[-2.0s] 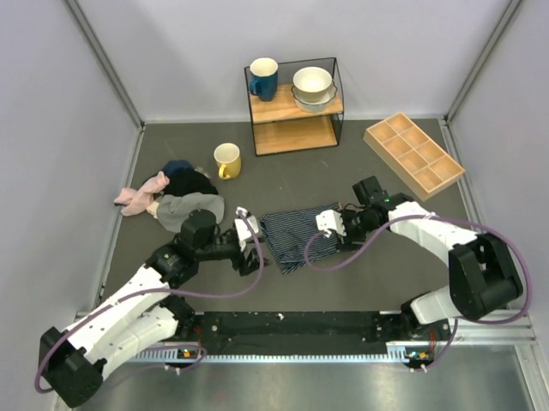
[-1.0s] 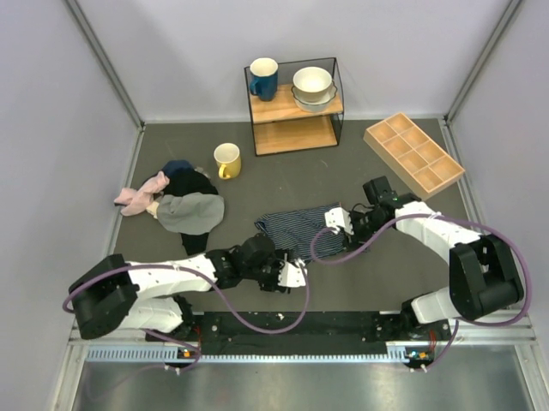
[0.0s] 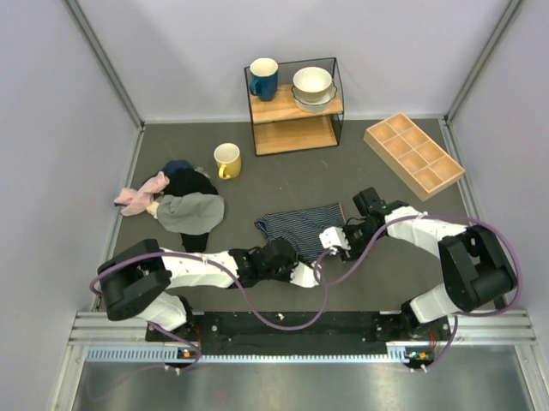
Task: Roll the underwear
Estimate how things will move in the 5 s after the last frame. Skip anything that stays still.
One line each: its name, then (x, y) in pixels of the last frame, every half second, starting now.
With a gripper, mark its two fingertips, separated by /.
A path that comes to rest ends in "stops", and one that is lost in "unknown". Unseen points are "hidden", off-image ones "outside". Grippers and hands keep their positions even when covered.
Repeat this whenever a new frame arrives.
navy striped underwear: (300, 235) (300, 235) (300, 235) (301, 235) (303, 236) (304, 233) (301, 224) (300, 221) stops
robot's left gripper: (288, 258)/(287, 266) (286, 264)/(286, 264) (285, 264)/(285, 264) (285, 264)/(285, 264) (283, 265)/(283, 266) (281, 249)/(281, 250) (278, 225)/(278, 225) (274, 218)/(275, 218) (263, 196)/(270, 207) (229, 190)/(253, 202) (226, 218)/(249, 228)
robot's right gripper: (344, 259)/(338, 245) (342, 258)/(338, 246) (342, 257)/(338, 243) (339, 248)/(338, 248) (340, 252)/(340, 252) (335, 240)/(335, 240) (327, 215)/(327, 215) (324, 211)/(325, 209) (322, 202)/(325, 194) (316, 202)/(321, 189) (318, 212)/(321, 203)

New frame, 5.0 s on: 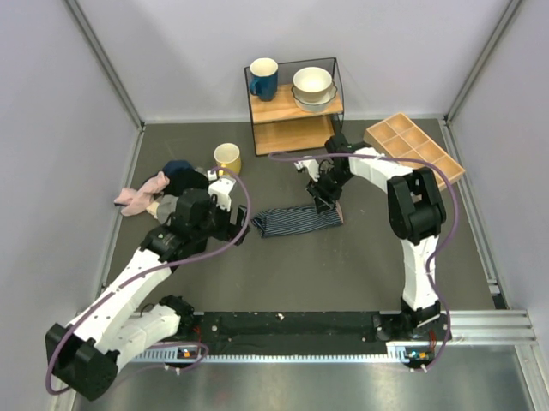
navy striped underwear: (298, 220) (301, 226) (301, 229) (301, 229) (301, 228) (301, 223) (300, 220) (300, 220) (303, 224) (311, 238) (312, 245)
robot's left gripper: (225, 217)/(249, 228) (226, 220)/(249, 231) (246, 229)/(265, 234) (257, 242)/(273, 233) (261, 223)/(268, 220) (263, 203)/(272, 200) (255, 186)/(271, 186) (223, 196)/(243, 207) (220, 205)/(243, 224) (239, 218)/(252, 245) (245, 230)/(252, 258)
robot's right gripper: (318, 212)/(321, 204) (321, 219)/(322, 217) (323, 230)/(328, 222) (326, 217)/(331, 208) (324, 221)/(326, 210) (330, 254)/(324, 233) (334, 252)/(319, 233) (339, 248)/(326, 236) (331, 241)/(329, 239) (332, 270)/(331, 268) (327, 279)/(326, 278)

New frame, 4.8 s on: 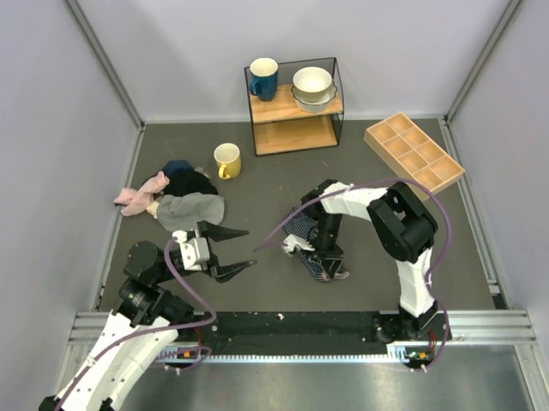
navy striped underwear: (312, 244) (312, 245) (312, 246) (312, 246) (312, 246) (312, 246) (312, 246) (311, 240) (308, 233) stops
robot's left gripper: (249, 232)/(256, 258) (218, 211)/(233, 243) (212, 212)/(231, 237) (235, 219)/(247, 243) (298, 271)/(298, 297) (314, 270)/(314, 292) (320, 273)/(320, 289) (316, 276)/(316, 276) (309, 255)/(309, 255) stops
robot's right gripper: (330, 278)/(329, 277) (323, 276)/(321, 273) (323, 270)/(318, 262) (342, 240)/(340, 229) (350, 237)/(350, 217) (348, 237)/(348, 217) (348, 238)/(348, 217) (348, 242)/(348, 220) (348, 269)/(340, 244) (330, 278)/(317, 259) (321, 263)/(311, 248)

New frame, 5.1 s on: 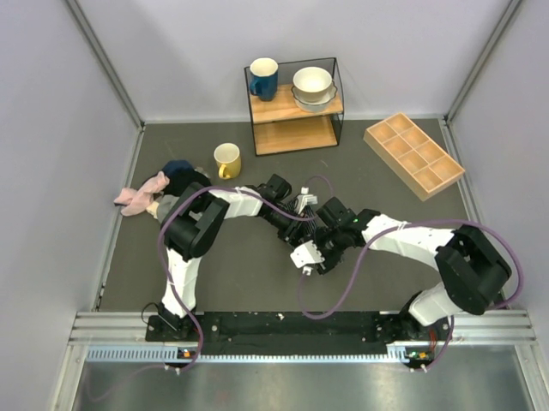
robot's left gripper: (306, 252)/(308, 253) (288, 230)/(293, 233) (267, 236)/(273, 246) (291, 263)/(293, 278) (307, 259)/(306, 276) (307, 255)/(306, 270) (306, 262)/(305, 264) (304, 263)/(304, 265) (301, 259)/(301, 260) (300, 257)/(302, 257) (289, 244)/(296, 248)
robot's right gripper: (320, 262)/(311, 247) (317, 256)/(313, 249) (315, 259)/(312, 255) (321, 268)/(319, 265) (322, 265)/(321, 263) (322, 265)/(321, 263) (323, 256)/(321, 249) (336, 230)/(335, 217) (338, 248)/(334, 228) (321, 267)/(312, 250) (315, 255)/(312, 249)

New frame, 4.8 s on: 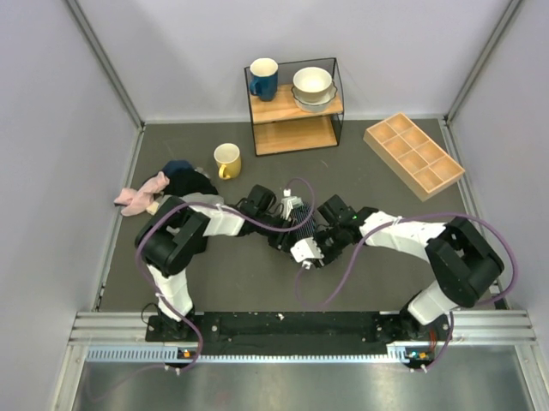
navy striped underwear: (306, 234) (309, 236) (311, 238) (312, 238) (312, 238) (313, 237) (314, 239) (314, 238) (314, 236) (316, 242) (319, 250)
robot's left gripper: (298, 252)/(302, 254) (273, 244)/(281, 253) (291, 269)/(296, 287) (311, 252)/(312, 271) (311, 255)/(311, 255) (311, 253)/(311, 253) (311, 251)/(311, 251) (311, 249)/(312, 249) (300, 239)/(306, 241) (265, 219)/(279, 227) (283, 229)/(290, 256)
robot's right gripper: (318, 259)/(312, 250) (315, 254)/(313, 250) (319, 261)/(318, 258) (321, 261)/(319, 258) (323, 260)/(321, 255) (335, 241)/(333, 231) (344, 236)/(342, 219) (327, 264)/(318, 245) (322, 249)/(319, 242) (322, 256)/(320, 251) (326, 259)/(325, 256)

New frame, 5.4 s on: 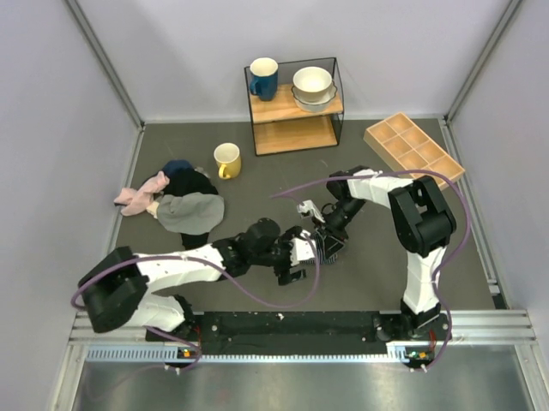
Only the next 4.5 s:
robot's left gripper: (303, 249)/(306, 275) (311, 247)/(312, 266) (311, 255)/(311, 258) (312, 253)/(312, 256) (311, 252)/(312, 254) (306, 252)/(308, 254) (306, 253)/(307, 254) (303, 253)/(306, 254) (296, 250)/(303, 257) (274, 227)/(289, 243)
robot's right gripper: (325, 259)/(324, 256) (325, 259)/(324, 256) (328, 258)/(327, 252) (339, 245)/(339, 232) (329, 241)/(332, 230) (320, 240)/(323, 230) (317, 241)/(320, 233) (314, 241)/(314, 241) (313, 248)/(313, 247) (318, 247)/(318, 247)

